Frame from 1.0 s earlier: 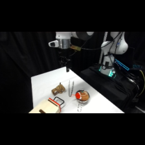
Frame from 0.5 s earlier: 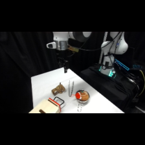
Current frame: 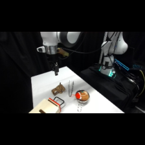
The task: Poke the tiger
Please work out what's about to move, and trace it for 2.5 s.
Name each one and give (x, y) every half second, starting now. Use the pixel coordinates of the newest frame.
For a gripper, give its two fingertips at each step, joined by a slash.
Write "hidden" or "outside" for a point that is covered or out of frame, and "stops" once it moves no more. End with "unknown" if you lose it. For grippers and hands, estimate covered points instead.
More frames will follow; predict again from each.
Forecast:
black robot gripper: (57, 75)/(54, 70) (57, 79)/(55, 76) (58, 84)/(57, 82) (60, 89)/(59, 88) (58, 88)/(58, 87) (56, 80)/(55, 79)

